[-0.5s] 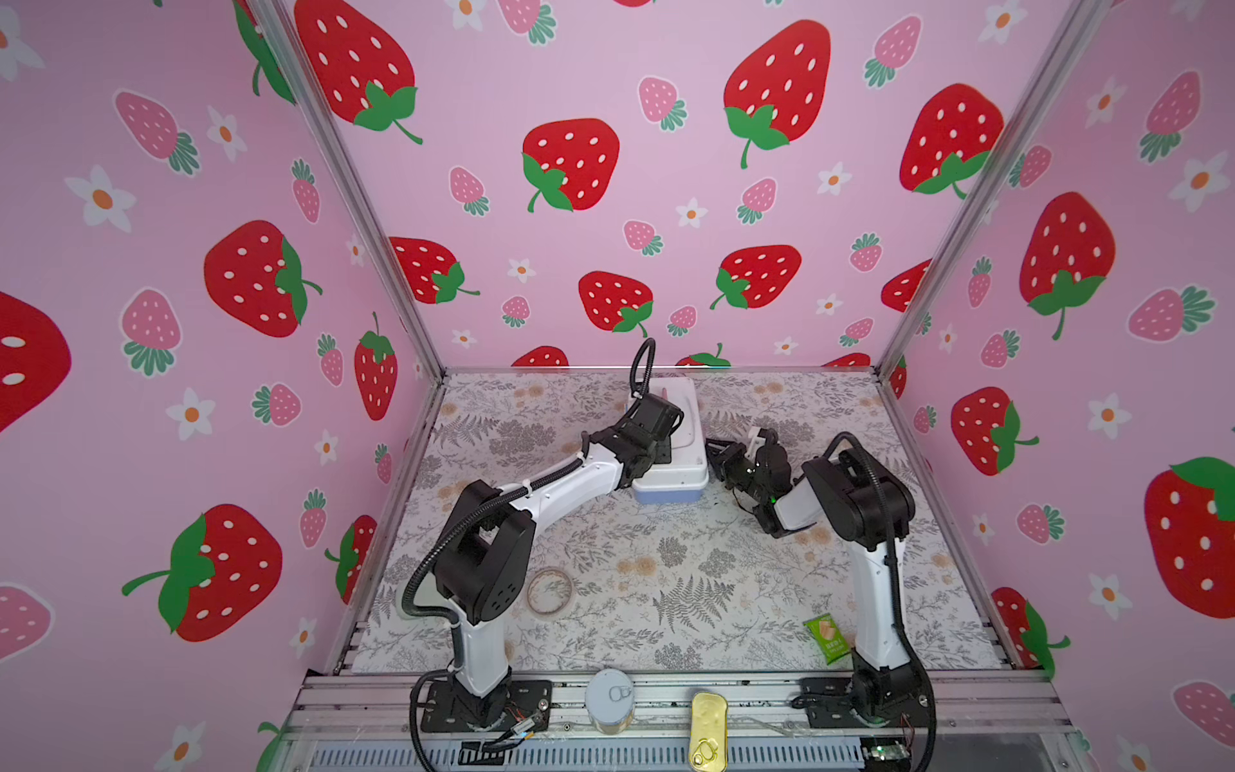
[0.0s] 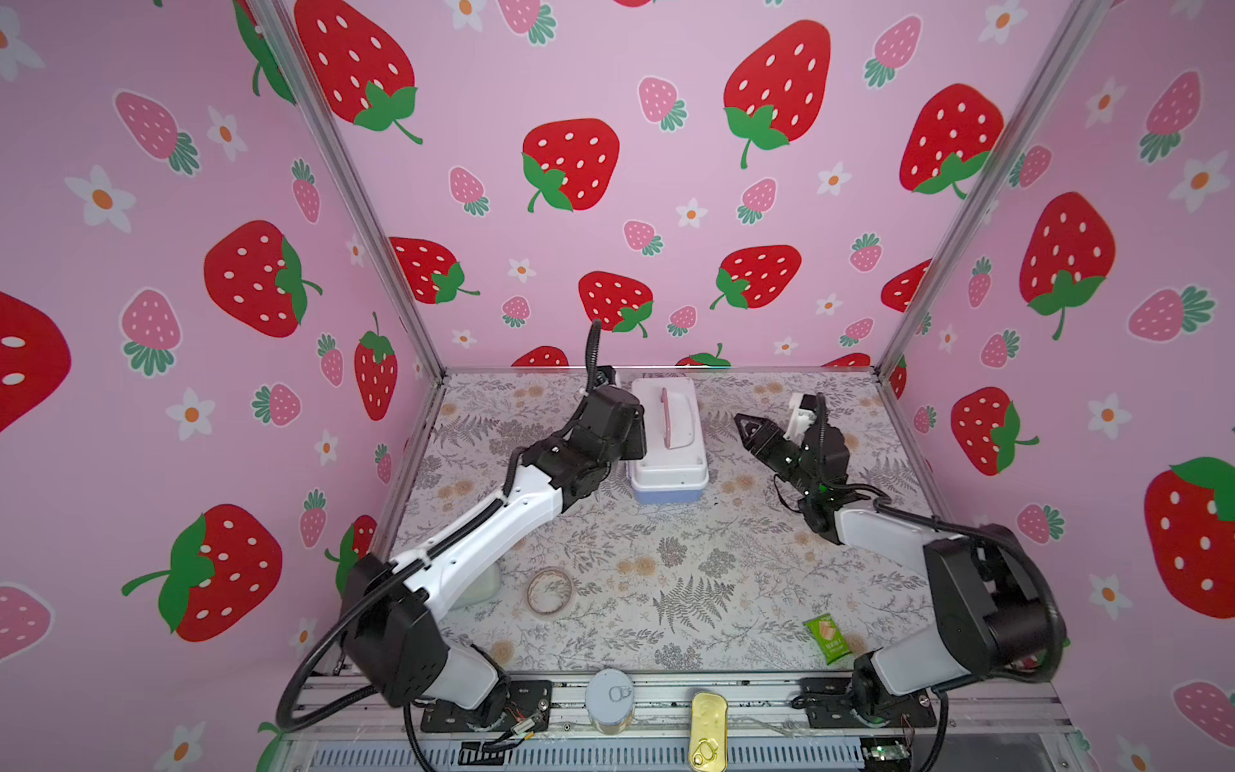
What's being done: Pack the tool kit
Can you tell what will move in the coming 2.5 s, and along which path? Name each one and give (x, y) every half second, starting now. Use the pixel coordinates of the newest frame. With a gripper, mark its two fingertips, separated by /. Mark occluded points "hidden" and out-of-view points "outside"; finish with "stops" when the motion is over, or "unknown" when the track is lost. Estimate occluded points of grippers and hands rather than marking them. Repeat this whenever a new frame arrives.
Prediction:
robot's left gripper: (610, 425)/(639, 424) (521, 460)/(565, 450) (471, 511)/(520, 492) (476, 495)/(526, 483) (454, 516)/(501, 498) (486, 495)/(531, 489)
robot's right gripper: (738, 417)/(747, 425) (821, 419)/(859, 435) (819, 469)/(871, 479) (813, 482)/(864, 490) (820, 471)/(870, 481) (829, 477)/(877, 487)

